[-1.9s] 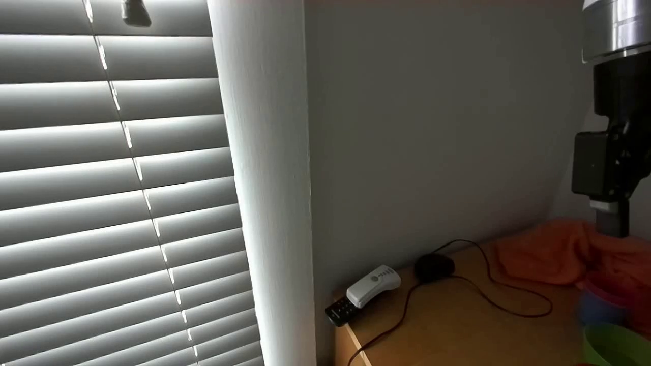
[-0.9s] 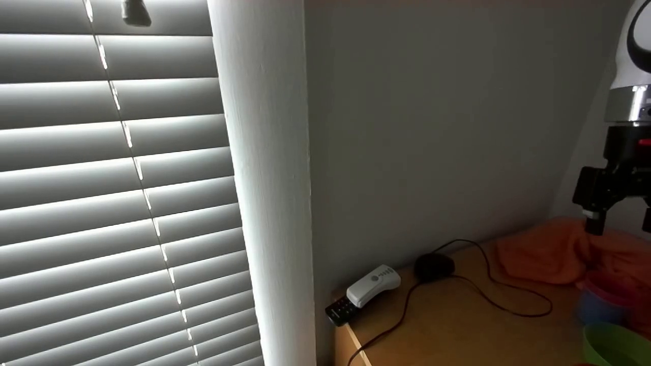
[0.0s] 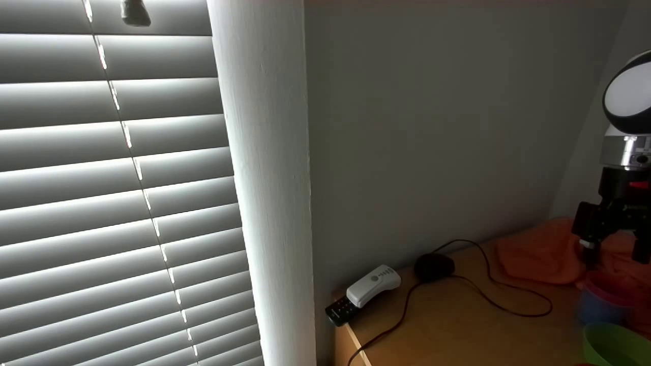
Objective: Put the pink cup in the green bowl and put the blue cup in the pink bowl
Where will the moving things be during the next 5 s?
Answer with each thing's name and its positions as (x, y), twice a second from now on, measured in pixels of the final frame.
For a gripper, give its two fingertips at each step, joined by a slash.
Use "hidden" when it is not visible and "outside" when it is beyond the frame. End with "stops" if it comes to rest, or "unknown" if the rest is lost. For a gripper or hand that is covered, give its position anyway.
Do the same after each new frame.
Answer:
pink cup: (608, 296) (608, 296) (609, 296) (609, 297) (609, 297) (609, 297) (611, 293) (612, 290) (611, 286) (605, 282) (601, 284)
blue cup: (604, 307) (604, 307) (605, 307) (605, 308) (605, 308) (605, 308) (606, 304) (608, 300) (606, 296) (600, 292) (596, 293)
black robot gripper: (589, 265)/(640, 261) (584, 281)/(629, 278) (589, 288)/(619, 286) (598, 291)/(610, 290) (595, 291)/(607, 290) (592, 291)/(604, 289) (593, 286)/(603, 285) (594, 282)/(603, 281) (593, 277)/(600, 277) (586, 272)/(593, 271) (582, 272)/(589, 271)

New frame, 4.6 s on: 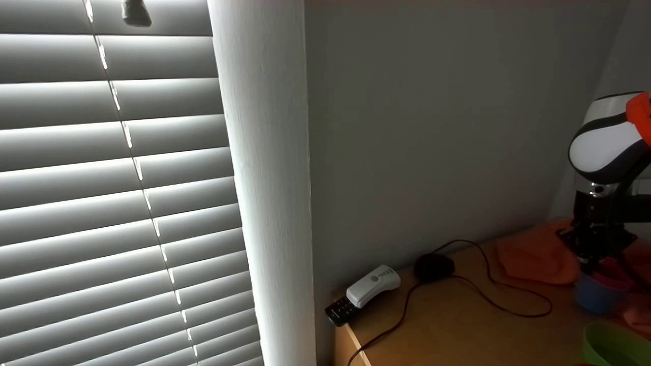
pink cup: (604, 282) (601, 283) (602, 279) (605, 279) (606, 279) (606, 277) (611, 276) (624, 274) (627, 282) (631, 310) (637, 336)
black robot gripper: (585, 271)/(592, 270) (582, 272)/(589, 271) (583, 268)/(590, 267) (585, 269)/(592, 268) (586, 267)/(593, 266) (587, 264)/(594, 263) (594, 260)/(601, 260) (609, 256)/(617, 256) (612, 264)/(621, 264) (613, 293)/(622, 293) (615, 320)/(625, 320)

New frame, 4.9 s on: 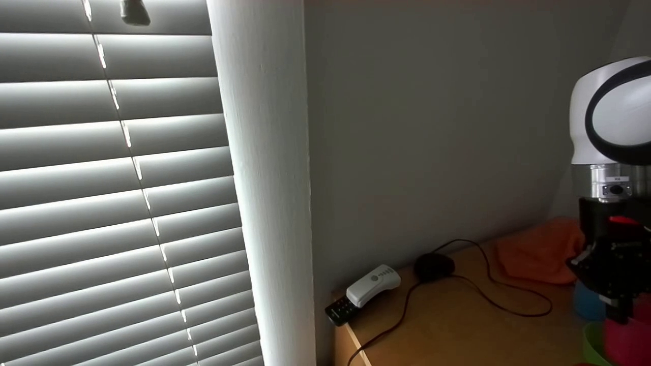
pink cup: (637, 337) (638, 333) (635, 327) (627, 334) (620, 339) stops
blue cup: (599, 297) (599, 297) (599, 297) (599, 297) (599, 297) (599, 297) (599, 297) (599, 297) (594, 295) (588, 292) (581, 289)
black robot gripper: (615, 321)/(625, 321) (615, 318)/(624, 318) (612, 314)/(622, 313) (604, 322)/(612, 320) (594, 327)/(606, 325) (583, 320)/(613, 317) (586, 282)/(641, 284) (611, 273)/(650, 283) (615, 278)/(640, 287) (607, 284)/(623, 287) (598, 290)/(606, 287)

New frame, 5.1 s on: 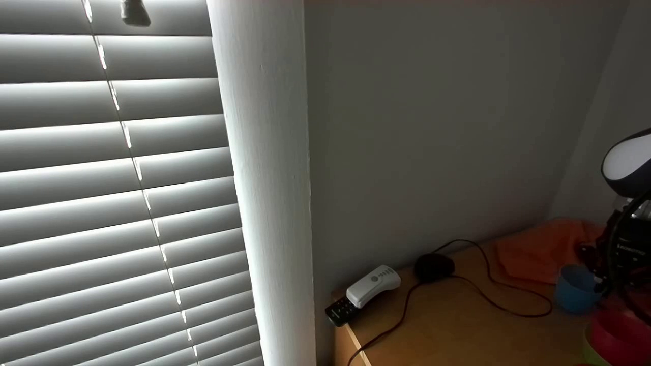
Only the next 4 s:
blue cup: (580, 289) (562, 273) (591, 297) (647, 343) (650, 365) (642, 365) (616, 365) stops
black robot gripper: (597, 291)/(604, 287) (582, 274)/(588, 271) (614, 294)/(620, 291) (649, 331)/(650, 327) (650, 359)/(650, 355) (650, 358)/(650, 354) (623, 363)/(629, 360) (612, 365)/(622, 365) (604, 365)/(623, 365)

